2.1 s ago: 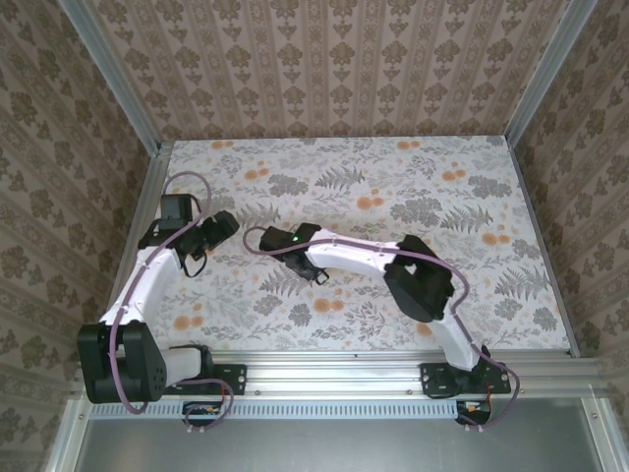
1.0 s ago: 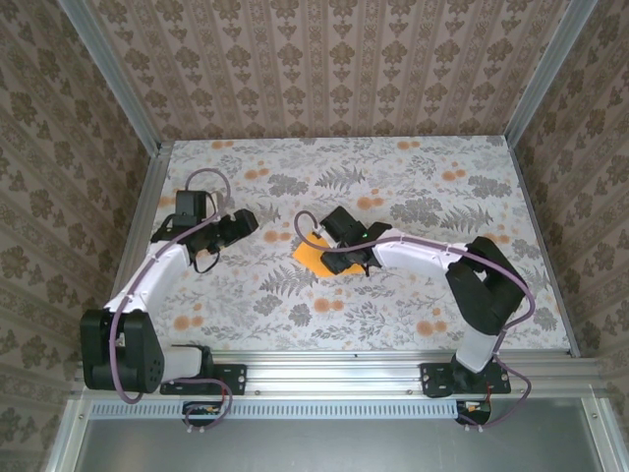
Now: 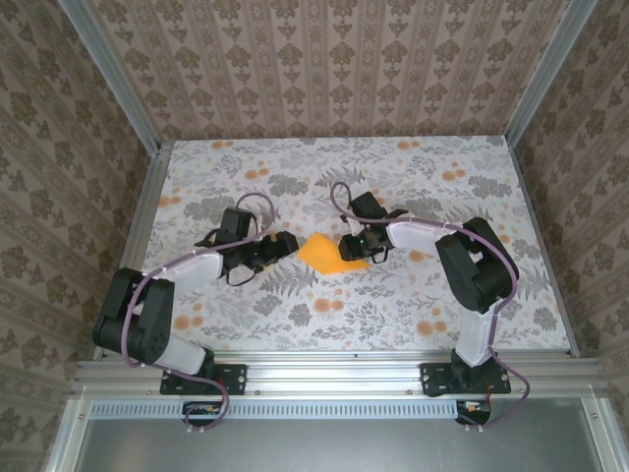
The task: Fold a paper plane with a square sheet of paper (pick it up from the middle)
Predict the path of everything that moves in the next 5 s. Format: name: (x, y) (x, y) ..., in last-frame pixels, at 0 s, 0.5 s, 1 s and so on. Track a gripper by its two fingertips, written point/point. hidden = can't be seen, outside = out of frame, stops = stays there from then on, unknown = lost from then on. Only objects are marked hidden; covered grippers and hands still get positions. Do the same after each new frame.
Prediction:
orange folded paper: (327, 256) (328, 256) (328, 255) (326, 253) (320, 251) (313, 251) (307, 253) (305, 258) (293, 255) (285, 252) (284, 254)
robot's left gripper: (277, 259)/(297, 247) (304, 268)/(320, 256) (316, 272)/(327, 262) (322, 265)/(324, 262) (319, 264)/(320, 263) (309, 263)/(310, 262) (307, 264)/(308, 263) (304, 264)/(307, 261) (277, 251)/(289, 236) (259, 264)/(266, 257) (259, 263)/(264, 259)
robot's right gripper: (343, 254)/(351, 252) (344, 252)/(351, 253) (344, 251)/(350, 254) (338, 252)/(349, 256) (339, 258)/(358, 249) (319, 280)/(330, 262) (315, 278)/(320, 266) (315, 271)/(317, 267) (313, 264)/(314, 263) (301, 263)/(301, 262) (293, 266)/(293, 266)

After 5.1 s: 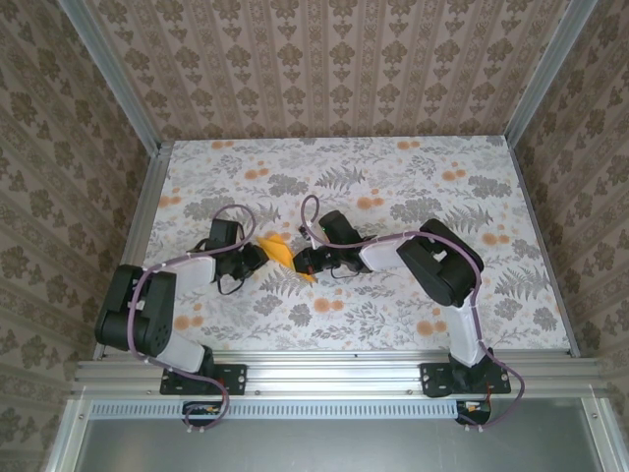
robot's left gripper: (260, 263)/(265, 259) (264, 258)/(267, 255) (267, 255)/(269, 254) (268, 255)/(269, 254) (268, 255)/(269, 254) (268, 254)/(269, 254) (270, 253)/(272, 253) (266, 250)/(268, 249) (273, 246)/(274, 245) (275, 248)/(276, 247) (275, 253)/(276, 252)

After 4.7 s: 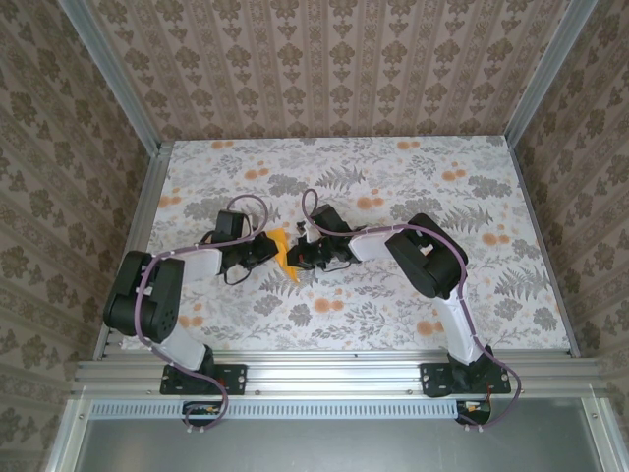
robot's right gripper: (287, 265)/(288, 265) (288, 266)/(288, 266) (288, 266)/(288, 266) (291, 265)/(294, 266) (293, 270)/(298, 271) (298, 272)/(306, 273) (291, 271)/(297, 271) (292, 276)/(295, 276) (293, 280)/(294, 280) (293, 280)/(295, 280) (295, 280)/(300, 280)

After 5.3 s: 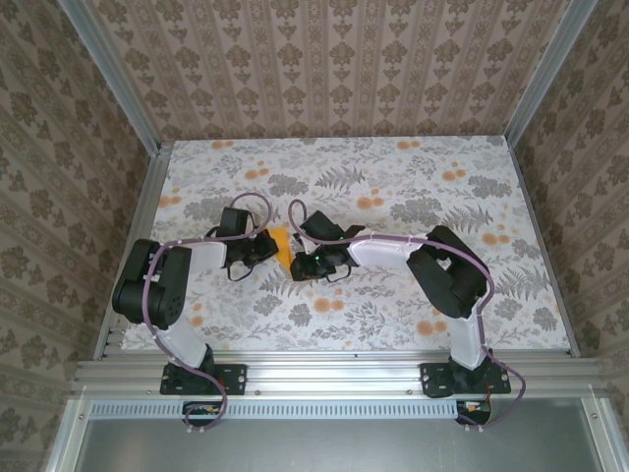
robot's right gripper: (294, 277)/(300, 276) (287, 271)/(293, 270) (291, 276)/(296, 275) (293, 278)/(297, 278) (295, 278)/(295, 278) (297, 278)/(297, 278) (296, 278)/(300, 278) (298, 278)/(298, 278) (301, 276)/(301, 276) (298, 278)/(302, 278) (289, 263)/(296, 263)

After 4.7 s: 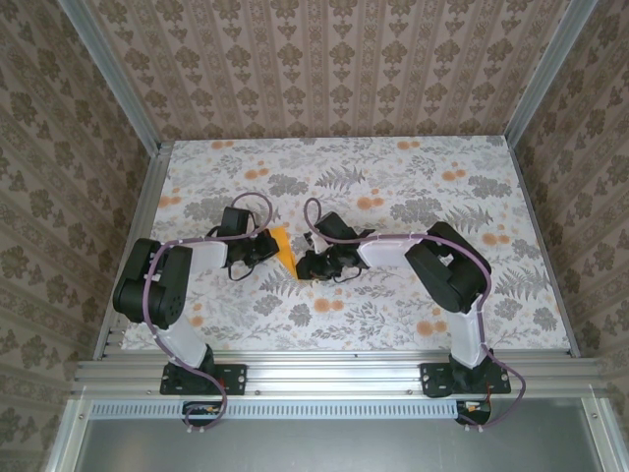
robot's left gripper: (276, 249)/(276, 249) (276, 249)/(276, 249) (276, 249)/(276, 249) (274, 243)/(279, 240) (278, 249)/(281, 247) (274, 248)/(277, 246) (271, 240)/(274, 239) (255, 225)/(258, 223) (268, 231)/(272, 230) (276, 245)/(278, 244) (277, 244)/(278, 243)
robot's right gripper: (297, 277)/(303, 277) (287, 262)/(295, 262) (290, 269)/(292, 269) (293, 271)/(293, 271) (293, 271)/(293, 271) (293, 271)/(293, 271) (293, 269)/(293, 269) (293, 269)/(293, 269) (293, 269)/(293, 269) (292, 269)/(294, 270) (298, 266)/(304, 267)

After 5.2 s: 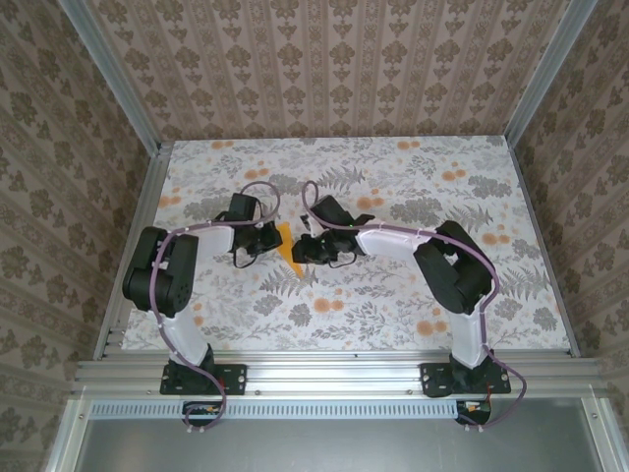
robot's left gripper: (277, 243)/(279, 242) (278, 243)/(280, 242) (278, 243)/(279, 242) (278, 243)/(280, 242) (278, 242)/(280, 242) (278, 242)/(280, 242) (278, 242)/(280, 242) (276, 241)/(281, 239) (283, 253)/(288, 250) (295, 253)/(298, 251) (295, 259)/(296, 259)
robot's right gripper: (293, 260)/(299, 261) (287, 265)/(291, 265) (291, 265)/(294, 265) (296, 262)/(300, 263) (298, 265)/(306, 264) stops

